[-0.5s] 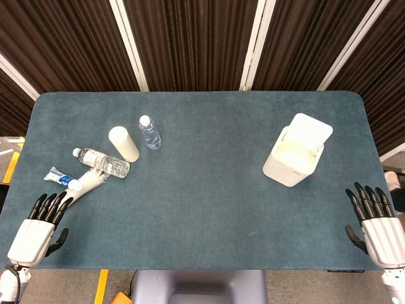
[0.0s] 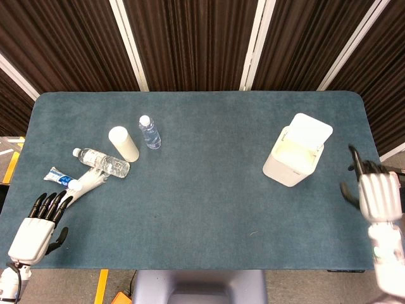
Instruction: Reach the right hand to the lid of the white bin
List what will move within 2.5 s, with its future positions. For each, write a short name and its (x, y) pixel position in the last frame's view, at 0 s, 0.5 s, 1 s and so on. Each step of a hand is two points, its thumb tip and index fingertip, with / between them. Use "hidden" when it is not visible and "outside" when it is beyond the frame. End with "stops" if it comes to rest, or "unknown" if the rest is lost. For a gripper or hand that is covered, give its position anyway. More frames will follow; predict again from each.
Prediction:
white bin lid: (309, 132) (309, 132) (307, 132) (301, 142) (296, 149) (296, 149)
right robot hand: (342, 183)/(350, 145) (324, 135)/(325, 111) (318, 133)/(317, 116) (308, 150)/(304, 133) (300, 171)/(295, 153) (309, 174)/(296, 142)

